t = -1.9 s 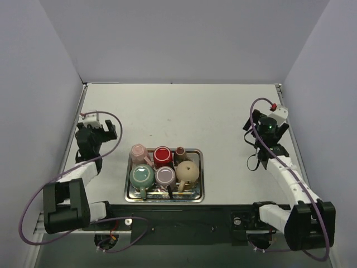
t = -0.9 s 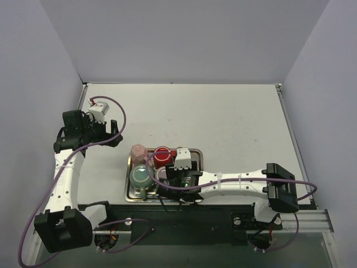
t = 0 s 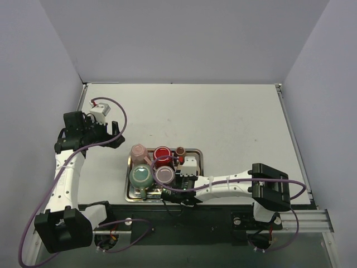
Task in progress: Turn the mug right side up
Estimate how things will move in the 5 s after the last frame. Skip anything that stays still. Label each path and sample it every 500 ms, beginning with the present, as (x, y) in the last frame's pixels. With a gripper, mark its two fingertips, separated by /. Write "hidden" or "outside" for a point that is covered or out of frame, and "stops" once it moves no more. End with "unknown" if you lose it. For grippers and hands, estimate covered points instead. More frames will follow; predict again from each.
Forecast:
beige round mug: (187, 173) (190, 166) (206, 142) (193, 126) (175, 121) (163, 122) (157, 128) (130, 121) (115, 123) (122, 129) (123, 127)
robot's left gripper: (109, 135)/(124, 139) (116, 134)/(130, 140) (139, 129)/(149, 144) (115, 108)/(125, 127) (150, 121)/(154, 130) (152, 118)/(156, 122) (152, 118)/(152, 118) (123, 109)/(123, 109) (107, 120)/(107, 120) (112, 127)/(113, 127) (113, 122)/(116, 124)
robot's right gripper: (183, 184)/(190, 184) (190, 182)/(194, 182) (203, 157)/(207, 157) (194, 129)/(198, 129) (174, 137)/(178, 137) (164, 136)/(168, 135) (159, 136)/(169, 137) (181, 135)/(204, 132) (188, 169)/(202, 157) (185, 162)/(193, 152) (187, 165)/(191, 160)

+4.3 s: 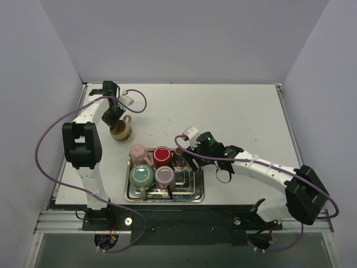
small brown mug: (180, 156) (180, 156) (180, 156) (183, 143) (183, 131) (174, 131) (166, 129) (162, 128) hidden (146, 117) (148, 120)
robot's left gripper: (112, 128)/(113, 128) (113, 125)/(113, 125) (112, 114)/(120, 119) (131, 108)/(138, 119) (143, 123)/(145, 140) (152, 129)/(155, 131) (152, 131)/(154, 132) (157, 129)/(157, 129) (153, 106)/(153, 106) (142, 101)/(142, 102) (145, 121)/(145, 121)
robot's right gripper: (188, 164)/(198, 153) (186, 166)/(193, 156) (188, 163)/(189, 161) (190, 156)/(192, 155) (190, 138)/(192, 138) (172, 148)/(174, 147) (168, 145)/(170, 144) (162, 144)/(164, 143) (191, 132)/(211, 129) (195, 144)/(216, 140) (191, 151)/(211, 146)

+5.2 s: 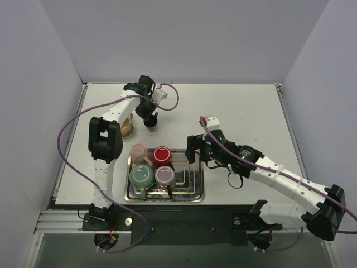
lilac mug: (166, 178) (166, 178) (166, 178) (167, 177) (176, 169) (186, 139) (175, 134) (167, 130) (153, 131) (112, 137) (98, 128)
robot's left gripper: (147, 121)/(147, 122) (141, 114)/(151, 122) (129, 97)/(144, 108) (126, 105)/(141, 118) (135, 119)/(144, 138) (146, 117)/(147, 129) (153, 128)/(156, 129) (158, 135)/(159, 136) (157, 127)/(157, 127) (108, 127)/(108, 127) (83, 125)/(83, 125)
robot's right gripper: (186, 154)/(205, 149) (166, 175)/(183, 163) (164, 191)/(180, 181) (172, 189)/(177, 186) (182, 182)/(184, 181) (193, 150)/(195, 149) (178, 152)/(181, 151) (169, 149)/(172, 147) (164, 142)/(179, 139) (183, 142)/(204, 138) (176, 162)/(195, 153)

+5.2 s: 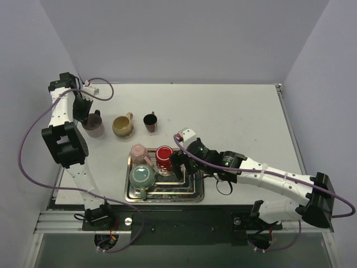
lilac mug: (94, 125) (100, 128) stops
red mug: (166, 156) (166, 156) (165, 156) (165, 153) (176, 141) (182, 135) (177, 137) (175, 135) (173, 133) (179, 122) (172, 118)
robot's left gripper: (86, 124)/(86, 124) (94, 127)/(94, 127) (90, 124)/(97, 127) (95, 107)/(101, 113) (142, 114)/(147, 132) (163, 144)/(160, 150) (158, 145)/(160, 145) (166, 142)/(166, 142) (167, 135)/(167, 135) (174, 107)/(174, 107) (166, 112)/(167, 112)
robot's right gripper: (173, 170)/(190, 158) (175, 171)/(189, 158) (171, 169)/(181, 158) (173, 164)/(175, 162) (183, 151)/(186, 150) (182, 154)/(184, 153) (182, 151)/(184, 150) (178, 152)/(180, 150) (173, 153)/(176, 152) (206, 139)/(225, 137) (216, 147)/(237, 147)

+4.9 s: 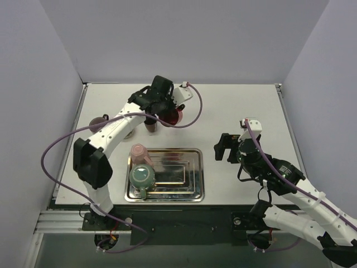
red mug: (171, 116) (174, 123) stops
green round mug: (142, 178) (142, 178) (142, 178) (142, 178) (143, 177) (149, 179) (157, 183) (171, 186) (186, 166) (189, 138) (189, 134)
robot's left gripper: (165, 109)/(165, 109) (167, 120)/(167, 120) (167, 115)/(172, 121) (135, 98)/(144, 106) (98, 135)/(110, 140) (100, 133)/(112, 140) (105, 135)/(116, 143) (114, 128)/(121, 144) (133, 137)/(139, 153) (179, 140)/(183, 157) (179, 127)/(184, 143)
robot's right gripper: (215, 146)/(237, 146) (215, 149)/(236, 148) (212, 151)/(234, 150) (170, 164)/(187, 152) (132, 193)/(153, 181) (140, 187)/(156, 183) (157, 190)/(161, 189) (174, 179)/(178, 178) (192, 159)/(196, 159) (200, 137)/(203, 138) (199, 136)/(202, 137)

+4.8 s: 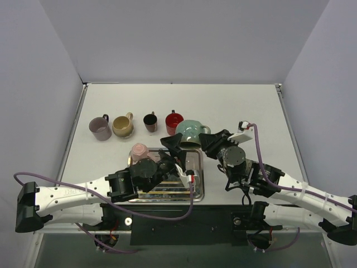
green round mug: (190, 134) (186, 134) (181, 139) (126, 139) (98, 160) stops
pink faceted mug: (142, 156) (142, 156) hidden (142, 156) (142, 156) (141, 155) (141, 152) (153, 140) (165, 128) (171, 125) (164, 126)
robot's left gripper: (181, 133)/(186, 149) (180, 124)/(182, 133) (179, 126)/(179, 127) (117, 120)/(118, 121) (85, 162)/(86, 162) (87, 157)/(88, 158) (87, 152)/(92, 157) (102, 135)/(107, 142) (124, 111)/(131, 130) (143, 119)/(147, 126) (145, 125)/(147, 129)
robot's right gripper: (201, 134)/(204, 136) (196, 136)/(198, 137) (199, 133)/(213, 139) (197, 145)/(217, 142) (168, 169)/(182, 155) (149, 169)/(158, 154) (147, 162)/(150, 158) (152, 163)/(154, 161) (166, 142)/(168, 141) (172, 141)/(174, 141) (165, 141)/(167, 140)

